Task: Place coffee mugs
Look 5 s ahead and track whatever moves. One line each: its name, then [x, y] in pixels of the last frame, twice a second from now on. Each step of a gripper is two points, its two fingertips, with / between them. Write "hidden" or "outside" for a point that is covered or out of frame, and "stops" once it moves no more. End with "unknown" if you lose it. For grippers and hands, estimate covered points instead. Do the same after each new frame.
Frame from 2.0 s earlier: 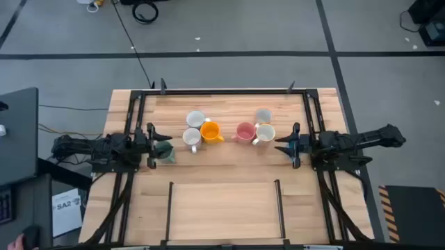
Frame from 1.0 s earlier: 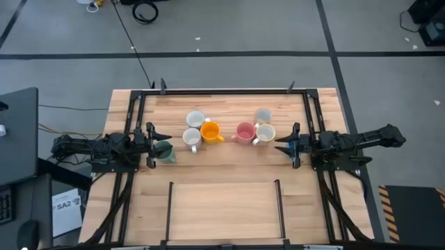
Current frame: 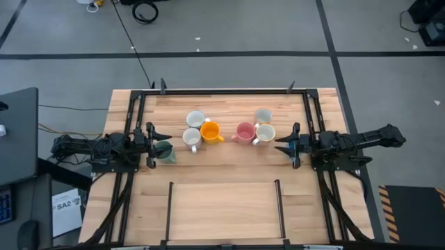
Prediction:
robot's right gripper: [274, 147]/[274, 140] [274, 146]/[274, 140] [274, 146]/[274, 140] [284, 127]/[285, 121] [286, 117]/[288, 112] [292, 120]/[295, 116] [304, 134]/[309, 131] [303, 135]/[308, 131] [302, 137]/[307, 132] [301, 137]/[304, 133] [299, 141]/[301, 136]

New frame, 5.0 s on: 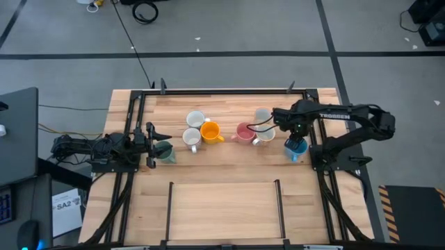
blue mug: [296, 148] [297, 147] [299, 147] [292, 142] [282, 153] [278, 175] [275, 206] [268, 218] [268, 220] stops
robot's right gripper: [299, 141]/[301, 136] [300, 141]/[301, 140] [306, 143]/[307, 142] [297, 135]/[298, 134] [287, 136]/[288, 135] [285, 172]/[286, 171] [284, 198]/[285, 197] [276, 209]/[277, 208] stops

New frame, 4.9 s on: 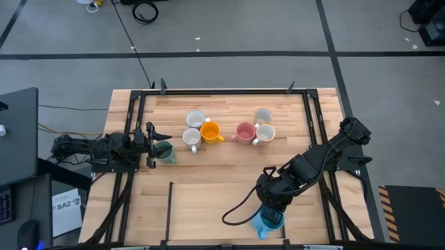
robot's right gripper: [275, 211]/[275, 209] [275, 211]/[276, 210] [276, 211]/[277, 210] [276, 212]/[277, 210] [275, 212]/[277, 209] [271, 214]/[273, 209] [273, 216]/[276, 211] [274, 216]/[276, 211] [276, 216]/[278, 211] [277, 207]/[279, 202] [269, 177]/[270, 172]

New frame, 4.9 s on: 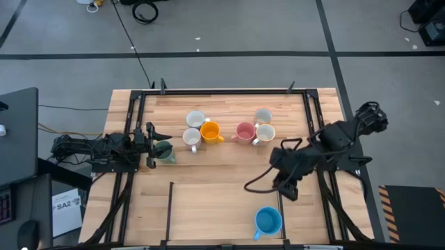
robot's left gripper: [172, 137]/[173, 146] [171, 134]/[172, 142] [167, 127]/[168, 135] stops
robot's right gripper: [272, 186]/[273, 182] [259, 147]/[259, 141] [243, 132]/[243, 127] [245, 119]/[246, 115] [248, 119]/[250, 115] [253, 116]/[254, 112] [250, 118]/[252, 115] [247, 123]/[249, 119] [247, 124]/[248, 120] [246, 127]/[247, 124] [247, 129]/[248, 127]

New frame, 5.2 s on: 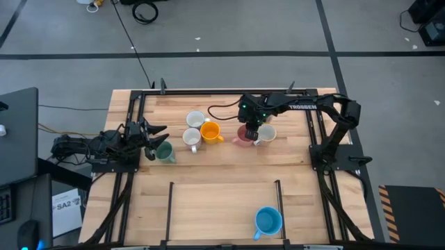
pink mug: [245, 136] [245, 135] [247, 137] [257, 170] [257, 184] [261, 191] [262, 193] stops
robot's right gripper: [247, 129]/[247, 128] [247, 127]/[247, 126] [247, 125]/[247, 124] [255, 159]/[255, 158] [258, 173]/[258, 171] [262, 179]/[262, 178] [264, 183]/[264, 181] [265, 184]/[264, 182] [264, 186]/[264, 183] stops

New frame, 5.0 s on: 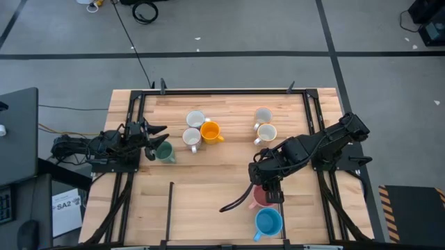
robot's left gripper: [167, 127]/[169, 134] [167, 127]/[169, 134] [167, 127]/[169, 134] [167, 126]/[168, 133] [170, 124]/[172, 131] [180, 119]/[184, 126] [182, 120]/[188, 125] [184, 126]/[190, 131] [183, 129]/[188, 134] [184, 131]/[187, 133] [183, 132]/[183, 133]
robot's right gripper: [264, 189]/[263, 180] [263, 188]/[262, 179] [266, 171]/[264, 162] [260, 145]/[258, 136] [265, 135]/[264, 127] stops

